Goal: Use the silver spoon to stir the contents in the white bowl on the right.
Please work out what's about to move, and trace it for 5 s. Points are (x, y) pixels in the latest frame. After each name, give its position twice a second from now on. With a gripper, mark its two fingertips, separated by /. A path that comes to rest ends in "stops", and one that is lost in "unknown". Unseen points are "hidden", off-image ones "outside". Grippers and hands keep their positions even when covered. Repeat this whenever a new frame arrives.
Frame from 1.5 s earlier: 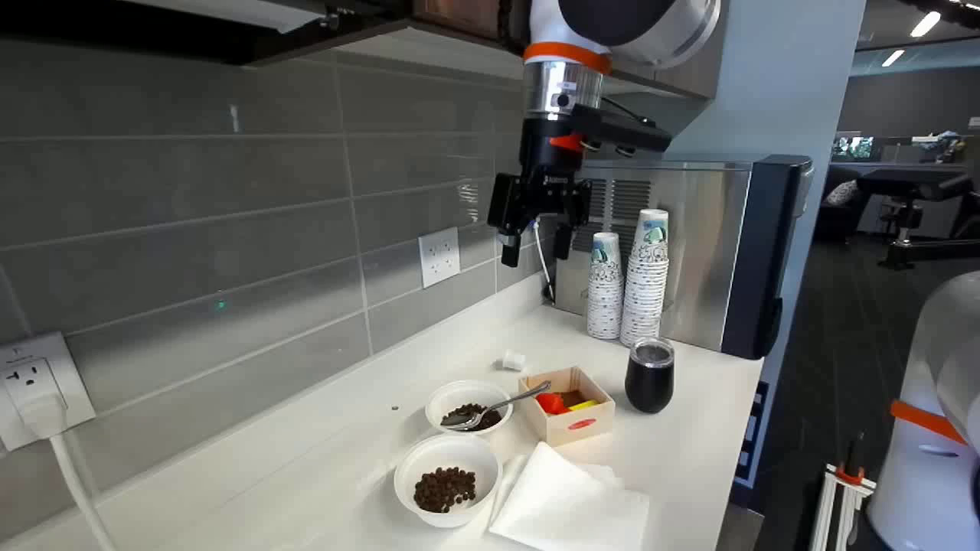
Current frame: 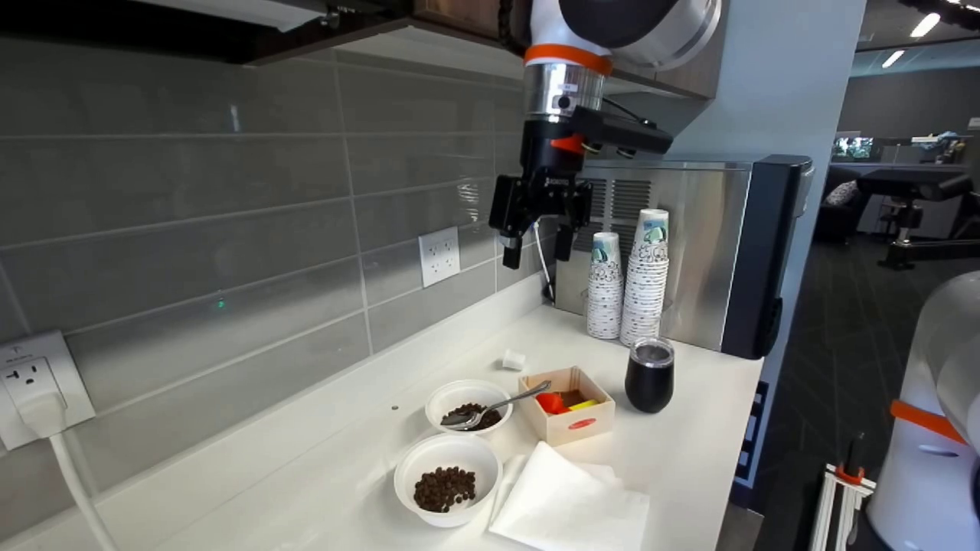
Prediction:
gripper: (560, 260)/(515, 268) (592, 281)/(550, 291) (619, 303)/(586, 309) (586, 329)/(557, 332) (558, 347)/(533, 354) (548, 359)/(531, 368) (547, 377)/(534, 388) (541, 384)/(531, 396) (529, 371)/(519, 383) (536, 386)/(524, 397) (548, 389)/(533, 396)

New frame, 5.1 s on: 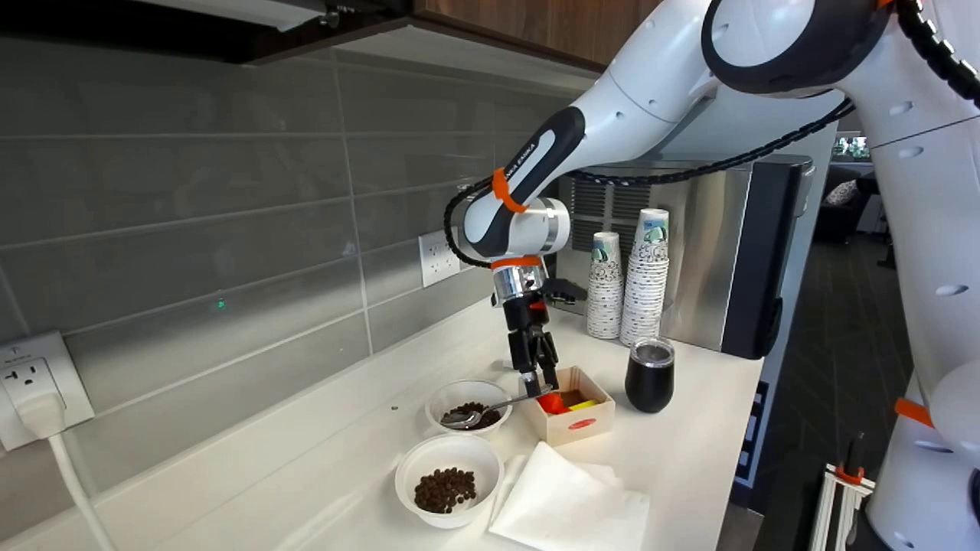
silver spoon: (492, 409) (492, 409) (492, 409) (492, 409) (490, 405) (486, 392) (485, 383) (488, 377) (492, 373) (493, 384) (495, 394)
gripper: (555, 390)/(539, 396) (567, 393)/(548, 399) (565, 396)/(545, 403) (558, 397)/(537, 403) (554, 402)/(545, 405) (545, 390)/(544, 391) (544, 383)/(543, 383) (545, 369)/(544, 370) (551, 368)/(550, 369) (558, 380)/(557, 382) (557, 388)/(556, 389)

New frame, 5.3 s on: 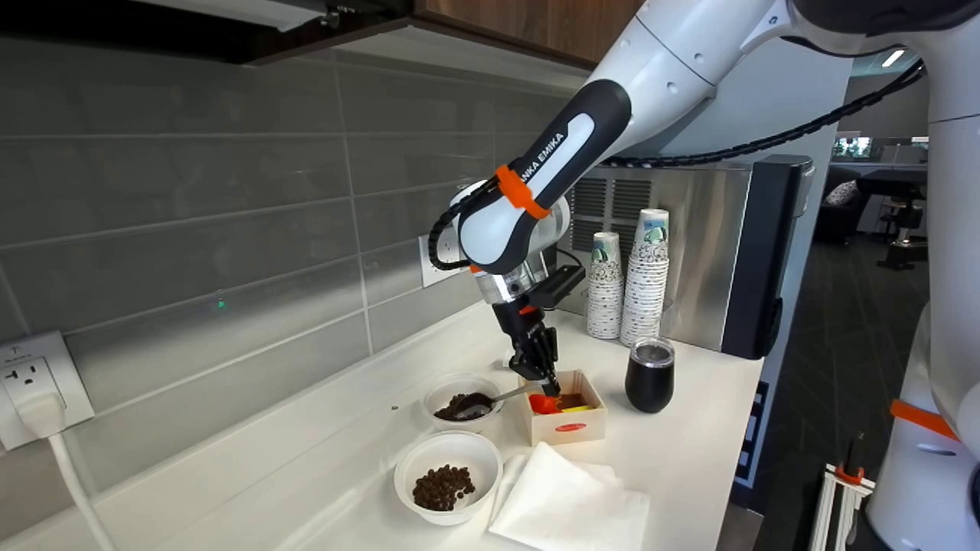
silver spoon: (496, 401) (490, 404) (484, 397) (488, 403) (492, 409) (492, 408) (486, 400) (485, 397) (492, 405) (499, 413) (487, 421)
white bowl of coffee beans: (461, 406) (459, 407) (460, 409) (461, 414) (463, 418) (463, 421) stops
white bowl of coffee beans: (447, 478) (447, 478) (447, 479) (445, 487) (443, 495) (443, 499) (443, 499) (442, 500) (441, 503) stops

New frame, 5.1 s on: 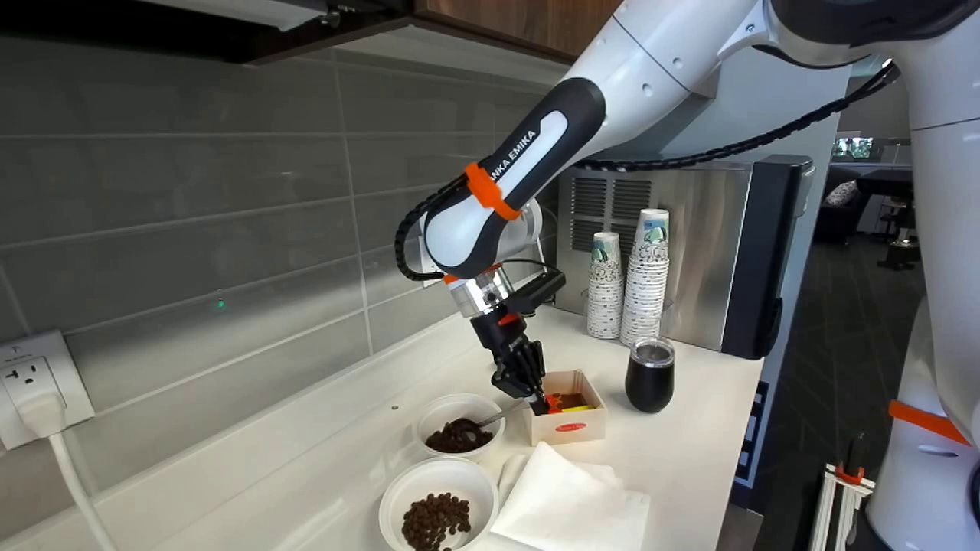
silver spoon: (485, 422) (467, 415) (475, 409) (485, 404) (475, 424) (467, 435) (473, 432) (478, 429) (475, 432) (458, 432) (452, 421)
white bowl of coffee beans: (459, 427) (449, 424) (450, 422) (451, 421) (439, 440) stops
gripper: (546, 410)/(545, 411) (528, 407)/(527, 409) (535, 390)/(534, 391) (543, 390)/(542, 392) (538, 411)/(537, 413) (528, 424)/(527, 425) (524, 407)/(523, 409) (540, 403)/(539, 405) (543, 410)/(543, 412) (531, 414)/(530, 415) (520, 403)/(520, 404)

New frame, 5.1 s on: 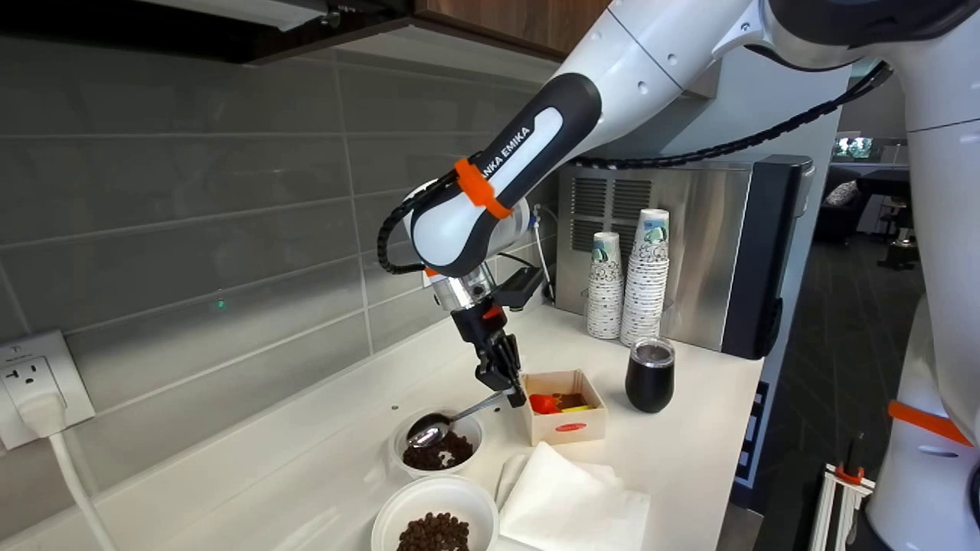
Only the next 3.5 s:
silver spoon: (452, 419) (456, 422) (464, 428) (472, 435) stops
gripper: (521, 401)/(521, 403) (527, 403)/(526, 405) (532, 415)/(531, 417) (542, 411)/(531, 429) (540, 396)/(521, 422) (555, 377)/(534, 401) (600, 359)/(580, 382) (629, 346)/(611, 370)

